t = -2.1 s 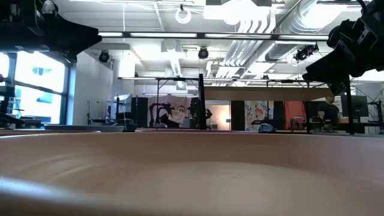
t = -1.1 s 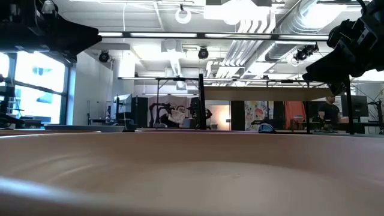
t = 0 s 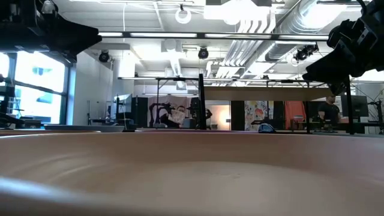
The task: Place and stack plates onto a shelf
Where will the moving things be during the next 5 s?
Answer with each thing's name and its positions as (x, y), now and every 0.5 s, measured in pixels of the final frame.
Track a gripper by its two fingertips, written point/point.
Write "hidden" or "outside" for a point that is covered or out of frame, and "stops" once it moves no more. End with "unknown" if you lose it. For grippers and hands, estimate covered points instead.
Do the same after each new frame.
robot's left gripper: (102, 38)/(99, 32) (101, 28)/(98, 20) (92, 3)/outside outside outside outside outside outside (119, 3)/outside stops
robot's right gripper: (307, 72)/(304, 78) (307, 72)/(304, 78) (306, 71)/(304, 78) (304, 66)/(302, 73) (301, 51)/(299, 59) (302, 9)/(299, 17) (291, 11)/(289, 19) (296, 40)/(297, 48) (311, 62)/(311, 70) (321, 89)/(322, 96) (321, 111)/(325, 117)

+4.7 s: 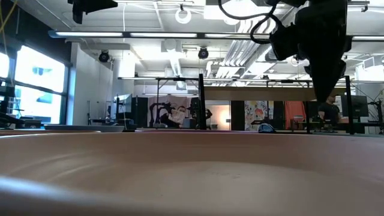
green plate: (350, 143) (350, 143) (350, 143) (350, 143) (348, 140) (333, 120) (316, 88) (289, 51) (280, 50) (278, 52) (283, 61)
robot's left gripper: (119, 4)/outside (119, 4)/outside (119, 9)/(121, 1) (119, 9)/(121, 1) stops
robot's right gripper: (319, 96)/(321, 102) (328, 123)/(331, 127) (327, 142)/(330, 143) (327, 149)/(330, 149) (329, 149)/(330, 149) (319, 108)/(319, 108) (309, 65)/(309, 65) (285, 34)/(285, 34) (275, 37)/(275, 37) (276, 44)/(276, 44) (280, 49)/(280, 49)

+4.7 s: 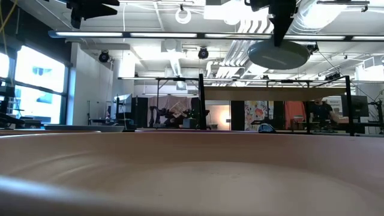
green plate: (278, 55) (286, 65) (293, 75) (294, 79) (296, 80) (295, 82) stops
robot's left gripper: (118, 12)/(120, 4) (118, 12)/(120, 4) (119, 16)/(122, 9) (120, 18)/(123, 11) (120, 18)/(123, 11) (120, 18)/(123, 11) (122, 15)/(124, 7) outside outside (116, 38)/(123, 29) (91, 75)/(99, 71)
robot's right gripper: (278, 47)/(278, 47) (289, 56)/(289, 56) (298, 69)/(298, 69) (300, 74)/(300, 74) (299, 75)/(299, 75) (299, 75)/(299, 75) (297, 68)/(297, 68) (285, 49)/(285, 50) stops

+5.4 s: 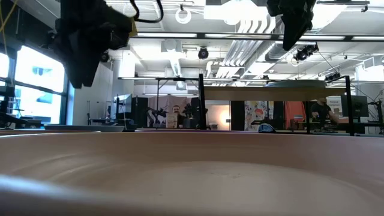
orange plate: (48, 139) (48, 139) (48, 139) (48, 139) (55, 131) (92, 92) (128, 53) (150, 45) (170, 45) (183, 52) (187, 62)
robot's left gripper: (79, 90)/(87, 89) (69, 115)/(77, 117) (68, 140)/(75, 144) (69, 142)/(75, 147) (61, 144)/(61, 144) (73, 99)/(73, 99) (120, 35)/(120, 35) (137, 39)/(137, 39) (150, 44)/(150, 44) (164, 56)/(164, 56) (164, 68)/(164, 68)
robot's right gripper: (285, 49)/(287, 51) (285, 49)/(287, 51) (286, 49)/(287, 51) (287, 50)/(288, 51) (287, 50)/(288, 51) (286, 49)/(288, 51) (285, 47)/(286, 50) (264, 40)/(269, 44) (242, 25)/(246, 30) (242, 32)/(247, 37) (237, 52)/(243, 57)

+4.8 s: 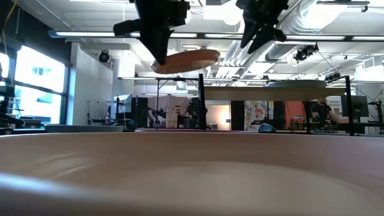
orange plate: (185, 62) (190, 62) (193, 57) (196, 52) (197, 51) (200, 50) (200, 45) (201, 41) (207, 44) (212, 46) (236, 47)
robot's left gripper: (165, 65)/(164, 65) (166, 66)/(166, 66) (167, 62)/(167, 62) (168, 58)/(168, 58) (173, 56)/(172, 57) (174, 57)/(171, 59) (171, 41)/(168, 44) (168, 34)/(166, 36) (167, 36)/(164, 38) (163, 36)/(159, 38) (133, 43)/(131, 45)
robot's right gripper: (242, 49)/(248, 54) (229, 51)/(236, 56) (222, 47)/(229, 53) (222, 51)/(226, 54) (225, 53)/(225, 53) (226, 54)/(226, 54) (226, 55)/(226, 55) (224, 49)/(224, 49) (223, 47)/(223, 47) (227, 49)/(227, 49) (262, 44)/(262, 44)

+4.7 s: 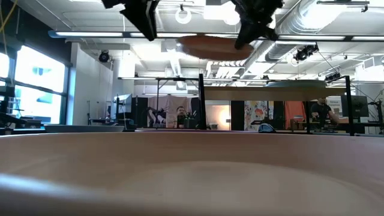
orange plate: (215, 47) (250, 47) (273, 48) (284, 52) (287, 63) (289, 72) (291, 77) (292, 79) (294, 81) stops
robot's left gripper: (155, 38)/(153, 40) (128, 41)/(125, 44) (110, 25)/(109, 26) (96, 29)/(95, 30) (89, 39)/(87, 40) stops
robot's right gripper: (238, 49)/(238, 49) (275, 42)/(275, 42) (299, 45)/(299, 45) (314, 50)/(314, 50) (313, 63)/(313, 63) (320, 72)/(320, 72) (321, 75)/(321, 75) (321, 78)/(321, 78) (319, 77)/(324, 78) stops

